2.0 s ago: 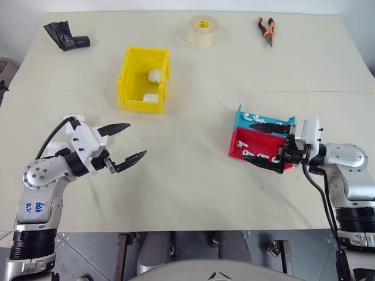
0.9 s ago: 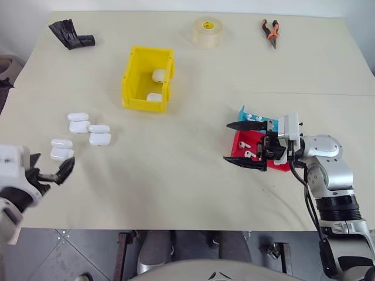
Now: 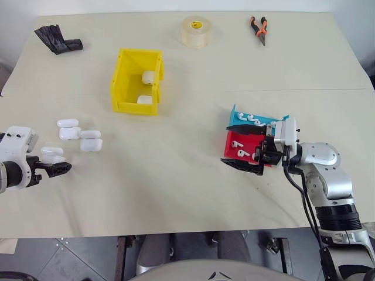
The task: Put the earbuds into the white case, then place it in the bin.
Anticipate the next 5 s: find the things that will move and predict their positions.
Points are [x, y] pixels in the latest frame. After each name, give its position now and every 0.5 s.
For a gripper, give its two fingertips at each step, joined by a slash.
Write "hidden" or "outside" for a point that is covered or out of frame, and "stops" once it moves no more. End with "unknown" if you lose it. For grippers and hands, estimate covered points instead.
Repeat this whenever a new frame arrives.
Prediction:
white earbud case: [53, 156] [54, 155] [118, 147] [201, 136] [219, 153] [220, 152] stops
white earbud: [275, 125] [272, 124] [278, 126] [285, 129] [282, 128] [284, 128] [285, 128] [285, 126] stops
left gripper: [40, 159]/[72, 166] [47, 161]/[70, 163] [113, 147]/[132, 159] [197, 130]/[211, 154] [216, 142]/[226, 173] [217, 139]/[227, 170] stops
right gripper: [226, 128]/[220, 159] [225, 130]/[220, 160] [257, 134]/[245, 163] [296, 139]/[277, 166] [323, 159]/[299, 181] [284, 146]/[273, 173] [285, 149]/[277, 172] [284, 152]/[277, 168] [282, 152]/[276, 167] [282, 154]/[277, 167] [281, 156]/[278, 166]

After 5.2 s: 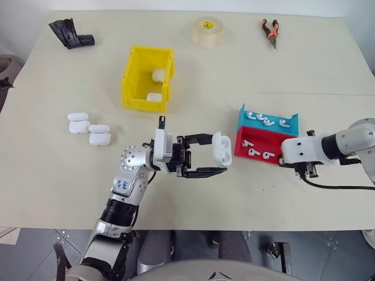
white earbud case: [221, 150] [221, 148] [219, 149] [216, 149] [215, 145] [215, 143] [216, 143] [215, 141] stops
white earbud: [284, 161] [285, 161] [273, 153] [248, 134] [230, 125] [222, 129] [221, 134] [218, 134] [216, 132] stops
left gripper: [218, 138]/[228, 169] [218, 137]/[228, 168] [216, 139]/[226, 169] [213, 140]/[223, 170] [212, 137]/[221, 165] [212, 136]/[221, 163] [213, 136]/[224, 163] [212, 134]/[223, 162] [210, 132]/[221, 160] [211, 131]/[222, 158] [211, 130]/[223, 157]
right gripper: [281, 156]/[279, 166] [283, 158]/[282, 165] [271, 149]/[269, 157] [246, 128]/[243, 138] [229, 119]/[225, 127] [221, 122]/[217, 131] [220, 120]/[214, 139] [248, 116]/[238, 145] [268, 113]/[257, 142] [271, 108]/[263, 134] [275, 104]/[269, 127]

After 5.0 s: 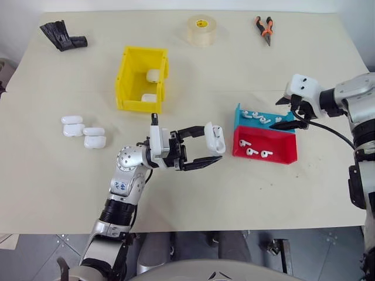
white earbud case: [215, 139] [214, 138] [213, 137] [213, 136] [213, 136] [213, 137] [212, 136] [213, 134] [213, 134] [208, 137] [202, 140]
white earbud: [279, 121] [281, 124] [281, 123] [282, 122] [281, 122] [273, 110] [254, 108] [230, 125] [222, 133] hidden hidden
left gripper: [211, 130]/[223, 157] [210, 129]/[222, 155] [209, 128]/[221, 154] [209, 128]/[221, 154] [209, 128]/[221, 154] [209, 128]/[221, 154] [208, 127]/[221, 154] [209, 126]/[221, 152] [210, 126]/[221, 152] [205, 128]/[214, 153] [200, 130]/[206, 154]
right gripper: [275, 104]/[269, 127] [271, 108]/[269, 130] [283, 110]/[279, 128] [281, 115]/[279, 126] [279, 118]/[278, 125] [270, 107]/[269, 114] [253, 103]/[251, 111] [230, 120]/[228, 129] [221, 127]/[220, 136] [220, 129]/[219, 137] [220, 131]/[219, 136]

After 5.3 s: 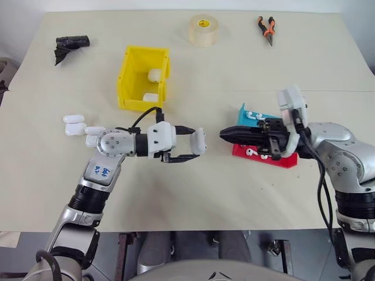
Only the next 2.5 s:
white earbud case: [199, 142] [202, 136] [183, 115] [135, 81] [142, 70] [139, 89]
left gripper: [196, 131]/[200, 155] [198, 125]/[205, 149] [176, 107]/[190, 128] [127, 81]/[149, 89] [131, 66]/[154, 75] [137, 83]/[159, 102]
right gripper: [220, 132]/[220, 136] [226, 137]/[225, 140] [244, 120]/[238, 133] [261, 95]/[243, 124] [252, 97]/[235, 125] [250, 104]/[234, 135]

